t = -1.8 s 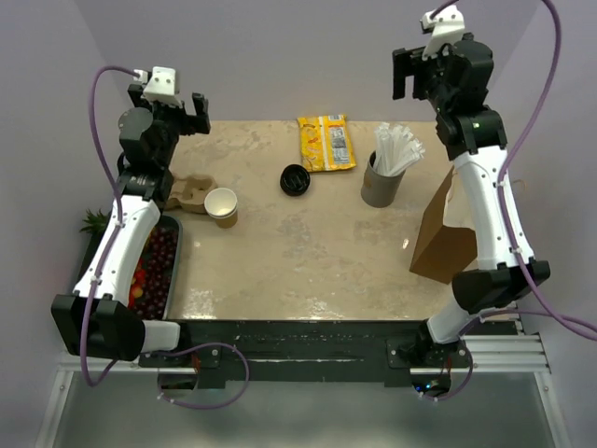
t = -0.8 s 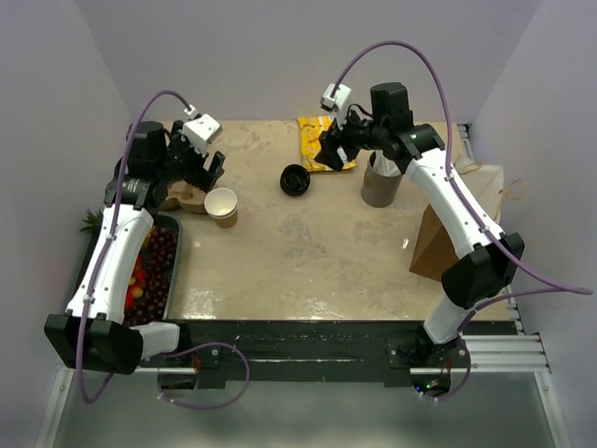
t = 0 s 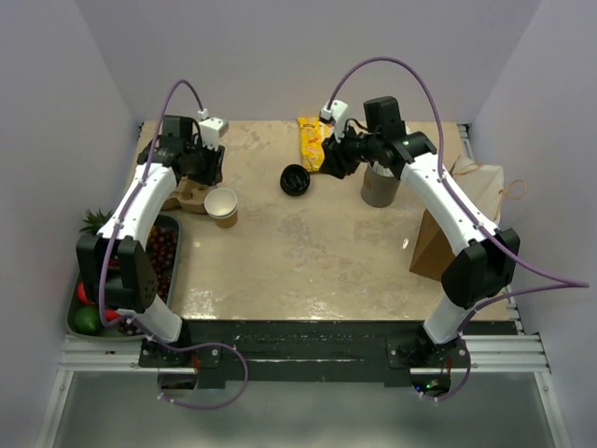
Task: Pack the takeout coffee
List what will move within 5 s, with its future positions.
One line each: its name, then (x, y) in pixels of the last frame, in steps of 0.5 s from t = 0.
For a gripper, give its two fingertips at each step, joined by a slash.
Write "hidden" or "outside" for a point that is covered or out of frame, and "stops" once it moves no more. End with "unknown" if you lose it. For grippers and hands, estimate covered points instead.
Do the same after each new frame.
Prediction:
brown paper cup: (222, 206) (222, 206) (222, 206) (222, 206) (222, 206) (222, 205) (223, 202) (223, 199) (223, 198) (227, 197) (242, 181)
robot's left gripper: (213, 176)/(222, 179) (211, 183)/(220, 187) (207, 189)/(216, 193) (210, 191)/(214, 193) (209, 191)/(212, 193) (209, 193)/(212, 194) (210, 195)/(210, 195) (210, 187)/(210, 187) (210, 186)/(210, 186) (212, 188)/(212, 188) (223, 162)/(223, 162)
robot's right gripper: (320, 170)/(326, 161) (318, 177)/(326, 164) (316, 180)/(324, 167) (315, 180)/(323, 167) (314, 180)/(323, 167) (314, 180)/(322, 167) (312, 183)/(320, 171) (311, 183)/(320, 171) (307, 182)/(316, 171) (265, 193)/(274, 188) (275, 161)/(284, 153)

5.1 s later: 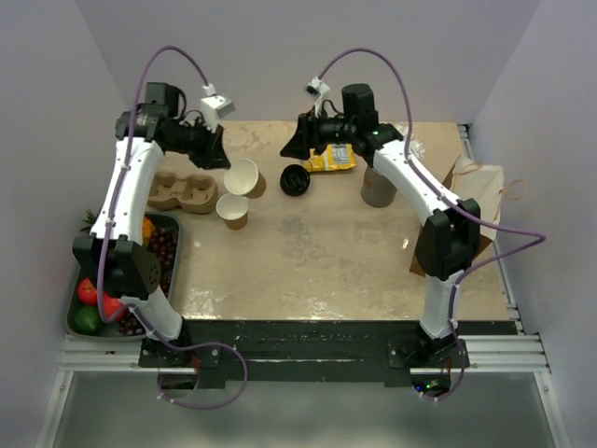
brown paper cup: (244, 178) (290, 220) (292, 235) (293, 240) stops
robot's left gripper: (232, 165)/(232, 165) (285, 204)/(285, 204) (286, 224)/(286, 224) (285, 219)/(290, 225) (259, 145)/(277, 156) (272, 148)/(284, 155) (283, 159)/(294, 166) (283, 169)/(291, 174) stops
robot's right gripper: (280, 154)/(290, 146) (316, 142)/(330, 134) (329, 145)/(347, 138) (329, 146)/(348, 138) (330, 176)/(346, 161) (337, 186)/(352, 171) (338, 192)/(352, 176) stops

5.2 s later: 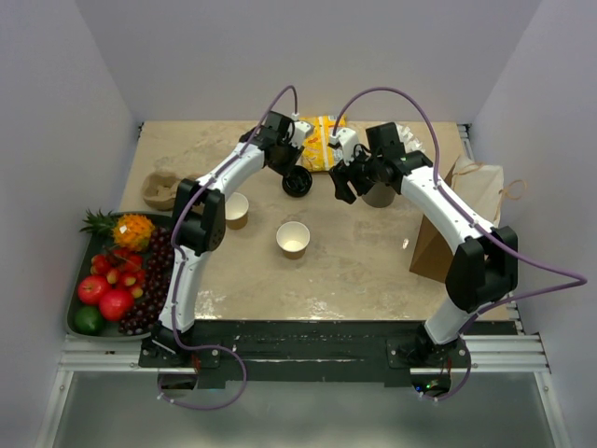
black cup lid: (297, 180) (298, 179) (294, 186) (289, 193) (290, 201) (293, 209) (297, 215) (299, 219) (296, 223) stops
robot's left gripper: (287, 170)/(292, 174) (290, 171)/(292, 172) (292, 165)/(294, 166) (292, 180)/(293, 182) (271, 176)/(273, 178) (285, 192)/(287, 195) (293, 202)/(294, 205) (294, 205)/(295, 208) (292, 210)/(293, 212) (292, 211)/(292, 214) (292, 215)/(293, 219)
robot's right gripper: (337, 196)/(351, 180) (336, 196)/(351, 181) (334, 195)/(344, 177) (320, 192)/(325, 168) (319, 186)/(334, 167) (328, 198)/(343, 185) (328, 208)/(343, 196) stops

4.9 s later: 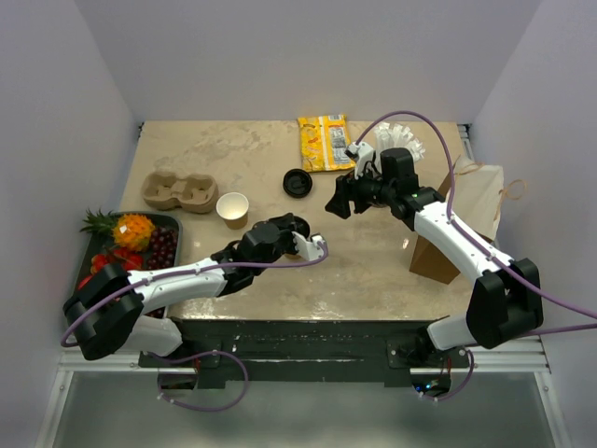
black cup lid: (296, 228) (293, 221) (294, 226) (299, 251) (302, 256) (302, 254) (302, 253) (302, 251) (301, 246) (294, 232) (291, 222)
robot's left gripper: (292, 215)/(293, 218) (292, 218)/(293, 221) (290, 204)/(292, 206) (299, 237)/(299, 239) (304, 240)/(304, 243) (305, 238)/(305, 241) (305, 238)/(305, 240) (305, 237)/(306, 239) (304, 236)/(304, 239) (275, 212)/(288, 226) (254, 199)/(270, 217)
robot's right gripper: (326, 208)/(341, 197) (326, 208)/(341, 197) (335, 208)/(346, 188) (330, 248)/(320, 227) (327, 269)/(314, 257) (318, 274)/(306, 264) (314, 272)/(305, 265) (316, 271)/(308, 265) (313, 266)/(311, 264) (301, 244)/(299, 241) (295, 223)/(295, 221)

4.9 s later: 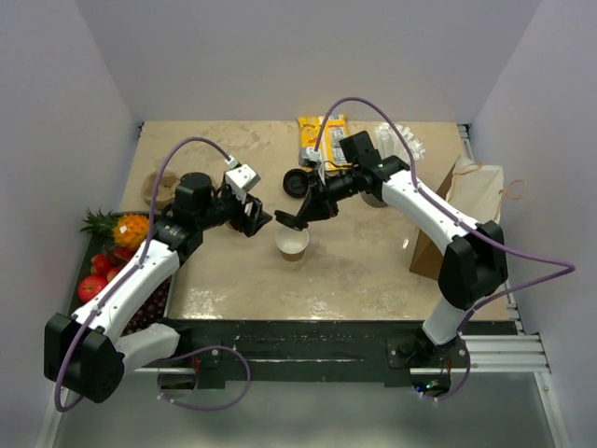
black cup lid: (291, 220) (289, 239) (290, 234) (291, 232) (292, 232) (292, 233) (290, 236) (289, 237) (288, 240) (284, 244) (284, 244)
robot's left gripper: (255, 199)/(271, 216) (257, 206)/(271, 226) (268, 216)/(279, 236) (274, 216)/(285, 236) (278, 212)/(289, 232) (281, 211)/(291, 232) (282, 215)/(292, 235) (281, 215)/(291, 235) (279, 219)/(289, 238) (278, 225)/(288, 244) (277, 226)/(287, 245)
robot's right gripper: (296, 222)/(296, 220) (295, 233)/(295, 232) (294, 228)/(294, 228) (296, 224)/(297, 224) (297, 224)/(298, 224) (298, 224)/(298, 224) (298, 225)/(300, 225) (298, 228)/(301, 228) (298, 228)/(301, 228) (295, 235)/(297, 235) (294, 233)/(298, 232)

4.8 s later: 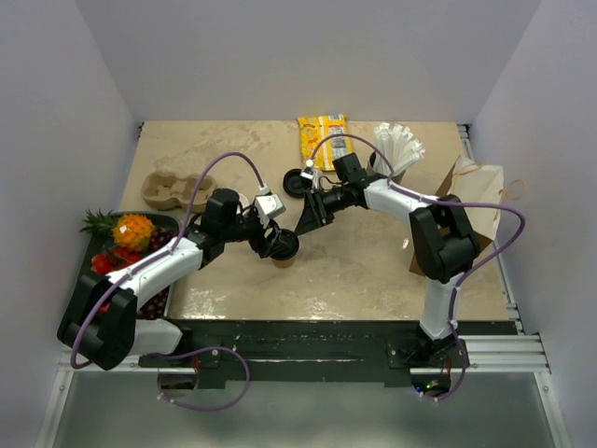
robot's left gripper: (277, 226)/(287, 245) (277, 227)/(287, 246) (267, 228)/(280, 241) (270, 240)/(281, 250) (271, 238)/(282, 247) (269, 241)/(278, 248) (266, 241)/(275, 247) (250, 253)/(259, 254) (255, 251)/(262, 249) stops

